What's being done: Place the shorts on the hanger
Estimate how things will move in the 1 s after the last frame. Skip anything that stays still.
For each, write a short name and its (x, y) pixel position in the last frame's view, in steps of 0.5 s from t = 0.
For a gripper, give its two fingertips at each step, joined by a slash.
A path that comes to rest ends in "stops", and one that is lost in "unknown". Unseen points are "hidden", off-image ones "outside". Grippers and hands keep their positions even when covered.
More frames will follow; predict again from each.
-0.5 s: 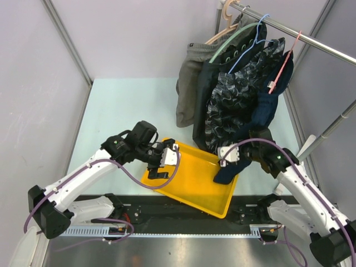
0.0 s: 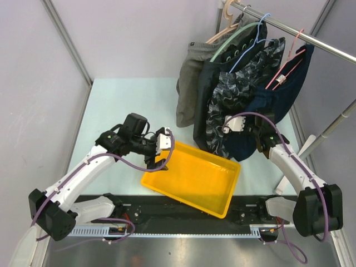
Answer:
navy blue shorts: (269, 106) (270, 100) (271, 98)
robot's left gripper: (168, 148)/(168, 168) (160, 134)/(166, 151) (129, 121)/(144, 134)
robot's right gripper: (252, 120)/(253, 113) (236, 138)/(238, 122) (223, 157)/(234, 136)

